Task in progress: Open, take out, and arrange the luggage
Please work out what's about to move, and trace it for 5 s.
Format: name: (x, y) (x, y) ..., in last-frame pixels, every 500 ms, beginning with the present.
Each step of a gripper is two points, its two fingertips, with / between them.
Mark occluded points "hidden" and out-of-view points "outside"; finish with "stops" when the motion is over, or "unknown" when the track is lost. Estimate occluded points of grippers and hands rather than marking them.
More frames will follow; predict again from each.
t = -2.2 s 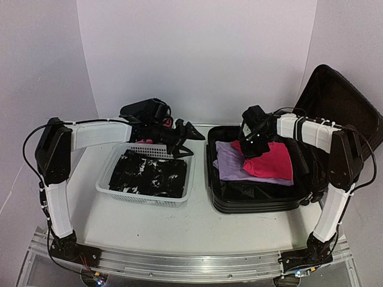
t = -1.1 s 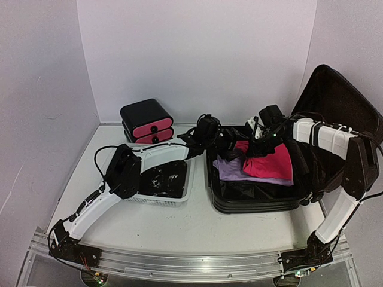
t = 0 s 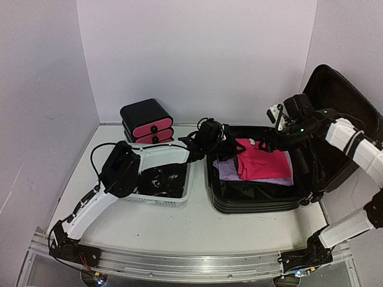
red folded t-shirt: (262, 160) (244, 161) (211, 167) (183, 169) (163, 172) (156, 172) (152, 172) stops
robot's left gripper: (243, 150)/(244, 150) (242, 143)/(243, 143) (204, 147)/(205, 147) (165, 153)/(166, 152) (149, 157)/(149, 157) (140, 167)/(141, 167) (134, 166)/(135, 166) (112, 153)/(123, 155) (128, 142)/(141, 138) (147, 152)/(158, 147) (149, 156)/(160, 151)
robot's right gripper: (260, 147)/(274, 146) (274, 146)/(289, 145) (277, 146)/(292, 146) (278, 147)/(292, 147) (278, 148)/(292, 148) (278, 148)/(292, 149) (276, 150)/(290, 150) (272, 156)/(287, 155) (234, 173)/(248, 164) (224, 174)/(235, 167) (226, 184)/(232, 171)

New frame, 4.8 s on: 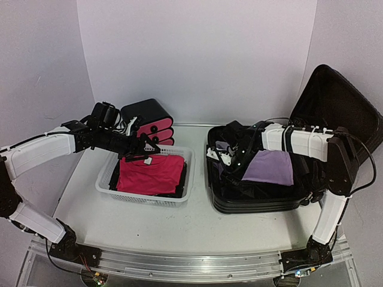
robot's left gripper: (149, 156)/(159, 151) (149, 155)/(160, 150) (150, 156)/(160, 151) (150, 157)/(161, 151) (159, 159)/(169, 149) (197, 156)/(207, 139) (194, 166)/(204, 149) (186, 163)/(197, 147) (181, 163)/(191, 147) (179, 163)/(189, 146) (191, 154)/(200, 136)
robot's right gripper: (226, 185)/(233, 171) (223, 178)/(228, 166) (222, 181)/(226, 166) (223, 177)/(225, 170) (229, 166)/(229, 165) (232, 160)/(232, 159) (228, 170)/(232, 165) (225, 180)/(233, 163) (221, 174)/(229, 158) (222, 166)/(225, 160) (229, 154)/(230, 153)

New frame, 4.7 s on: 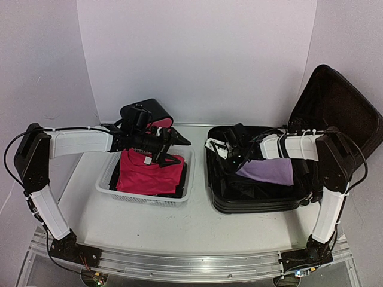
purple folded t-shirt: (259, 163) (261, 161) (263, 160) (265, 160) (265, 161) (251, 166) (222, 171) (192, 172) (169, 171) (156, 170) (150, 169)
robot's left gripper: (181, 161)/(190, 144) (207, 152)/(216, 133) (226, 157)/(233, 137) (233, 156)/(239, 141) (233, 150)/(235, 146) (227, 152)/(228, 151) (204, 152)/(205, 151) (165, 151)/(165, 151) (144, 159)/(144, 159) (133, 157)/(134, 157) (131, 156)/(131, 156)
robot's right gripper: (224, 162)/(225, 160) (230, 154)/(231, 153) (232, 151)/(233, 150) (233, 150)/(234, 149) (235, 151)/(236, 150) (245, 152)/(260, 145) (267, 151)/(285, 145) (267, 152)/(285, 147) (268, 153)/(286, 148) stops

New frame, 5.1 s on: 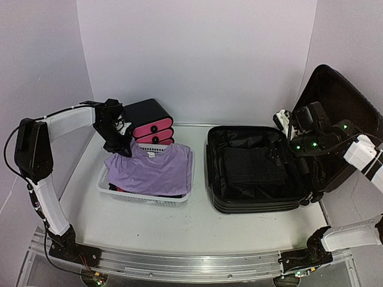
robot's left gripper: (129, 156)/(130, 156) (109, 149)/(122, 150) (116, 148)/(123, 148) (122, 159)/(127, 159) (114, 141)/(128, 141) (105, 130)/(122, 128) (119, 135)/(133, 130) (124, 138)/(138, 132) (125, 138)/(139, 132) (126, 136)/(140, 128) (130, 135)/(144, 128)
robot's right gripper: (267, 155)/(285, 150) (266, 156)/(284, 150) (252, 164)/(269, 157) (191, 166)/(203, 161) (176, 189)/(182, 184) (176, 182)/(192, 167) (234, 161)/(252, 144) (231, 183)/(244, 165) (232, 188)/(244, 169) (236, 181)/(240, 173) (237, 172)/(240, 167)

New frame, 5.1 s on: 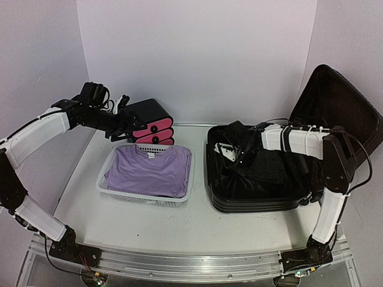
dark folded jeans: (255, 164) (255, 163) (254, 162) (252, 161) (250, 163) (248, 167) (227, 164) (204, 162) (185, 162) (165, 163) (155, 165)
robot's left gripper: (133, 135)/(147, 127) (138, 137)/(152, 129) (157, 142)/(170, 131) (204, 158)/(216, 141) (222, 167)/(231, 150) (226, 159)/(228, 156) (214, 152)/(216, 151) (186, 154)/(188, 153) (156, 152)/(159, 151) (143, 154)/(145, 154) (130, 157)/(132, 157)
robot's right gripper: (237, 173)/(241, 166) (237, 173)/(244, 165) (240, 166)/(241, 165) (239, 163)/(240, 162) (239, 163)/(240, 162) (234, 167)/(235, 166) (235, 166)/(247, 154) (238, 163)/(255, 150) (241, 163)/(260, 149) stops

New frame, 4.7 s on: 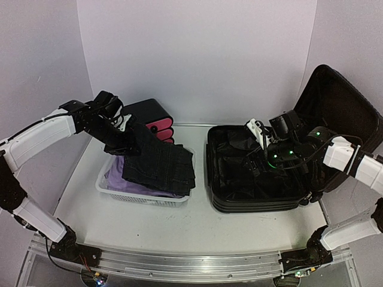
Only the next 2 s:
dark folded jeans: (159, 163) (153, 166) (148, 169) stops
robot's left gripper: (137, 154)/(139, 153) (130, 160)/(132, 160) (121, 165)/(128, 166) (104, 137)/(124, 141) (61, 59)/(82, 52)
robot's right gripper: (242, 165)/(261, 151) (243, 164)/(261, 151) (243, 159)/(262, 147) (269, 141)/(290, 142) (308, 108)/(331, 108)

